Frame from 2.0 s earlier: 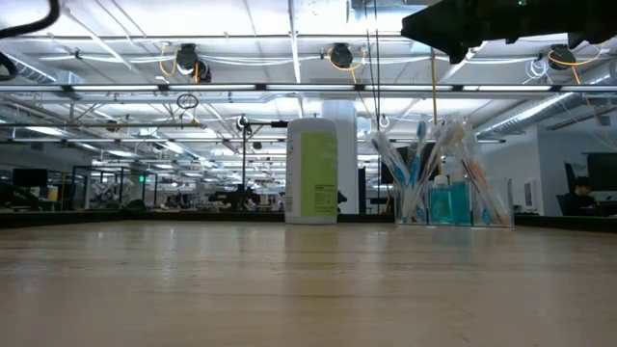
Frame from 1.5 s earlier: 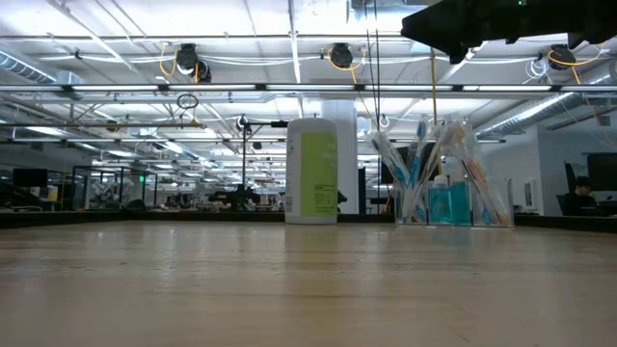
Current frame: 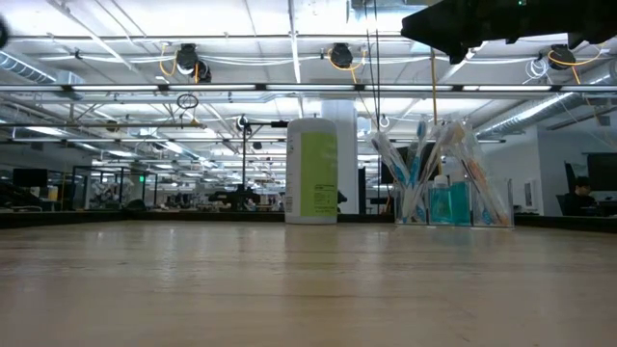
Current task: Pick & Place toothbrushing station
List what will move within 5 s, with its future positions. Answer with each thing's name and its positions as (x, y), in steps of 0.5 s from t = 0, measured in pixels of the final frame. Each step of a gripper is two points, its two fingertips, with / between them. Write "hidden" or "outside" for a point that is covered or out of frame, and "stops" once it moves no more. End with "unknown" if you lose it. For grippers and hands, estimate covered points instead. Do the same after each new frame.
small blue mouthwash bottle: hidden hidden (302, 63) (367, 97) (381, 104) (336, 84) (323, 80) stops
robot's left gripper: outside (117, 114)/(123, 101) (290, 33)/(295, 23) (370, 62)/(376, 57) (391, 86)/(398, 84) (343, 58)/(347, 56) (328, 56)/(332, 54) stops
robot's right gripper: (403, 23)/(403, 30) (403, 23)/(403, 30) (404, 35)/(403, 43) (424, 72)/(428, 75) (446, 118)/(450, 118) (469, 150)/(469, 151) (480, 165)/(483, 161) (480, 165)/(484, 162) (498, 181)/(502, 176) (502, 189)/(508, 183) (501, 192)/(503, 191)

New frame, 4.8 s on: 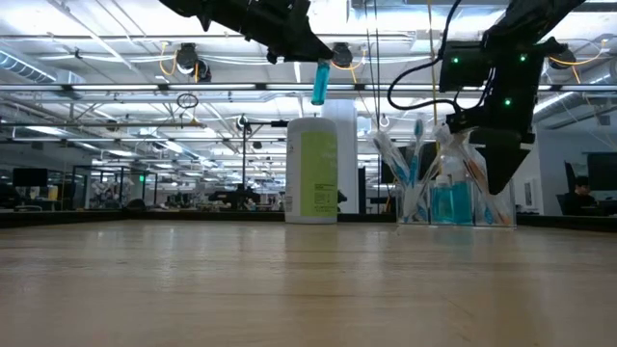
small blue mouthwash bottle: (320, 82) (320, 82) (320, 82) (320, 83) (325, 77) (334, 68) (343, 59) (411, 83) (435, 117) (405, 135) (399, 138)
robot's left gripper: (328, 58)/(332, 56) (328, 59)/(331, 56) (327, 59)/(331, 56) (327, 59)/(331, 57) (327, 60)/(331, 57) (330, 57)/(333, 54) (348, 32)/(347, 25) (427, 26)/(430, 20) (434, 80)/(441, 80) (414, 96)/(422, 96) (408, 98)/(417, 97)
robot's right gripper: (500, 192)/(503, 189) (502, 191)/(502, 191) (501, 185)/(501, 185) (482, 173)/(482, 173) (489, 187)/(489, 187) (487, 182)/(487, 183) (477, 136)/(477, 142) (453, 113)/(453, 117) (444, 110)/(446, 111) (434, 98)/(435, 100) (434, 98)/(435, 101)

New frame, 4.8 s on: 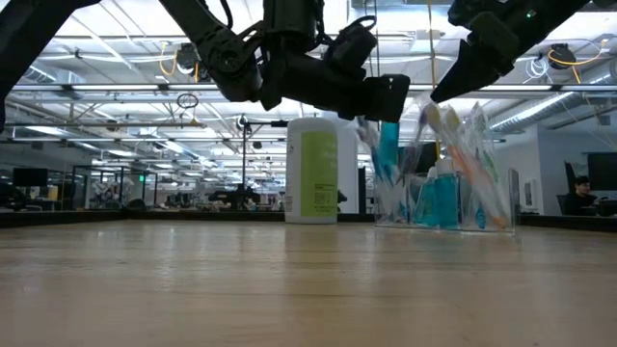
small blue mouthwash bottle: (389, 143) (414, 131) (424, 132) (435, 132) (431, 133) (427, 128) (419, 159) (407, 186) (406, 196) stops
clear organizer with toothbrushes: (446, 197) (446, 197) (446, 197) (446, 197) (446, 197) (446, 197) (441, 197) (429, 197) stops
robot's left gripper: (392, 104)/(402, 106) (411, 97)/(420, 96) (414, 92)/(423, 90) (429, 98)/(438, 96) (427, 103)/(437, 102) (423, 92)/(434, 90) (419, 121)/(429, 121) (409, 150)/(418, 150) (404, 140)/(424, 141) (339, 82)/(352, 77) (252, 60)/(259, 52)
robot's right gripper: (434, 98)/(435, 101) (433, 98)/(435, 101) (422, 81)/(424, 84) (420, 78)/(424, 79) (420, 77)/(424, 78) (422, 79)/(424, 80) (422, 79)/(425, 80) (422, 79)/(425, 80) (422, 89)/(423, 90) (416, 85)/(416, 85) (442, 80)/(442, 80)

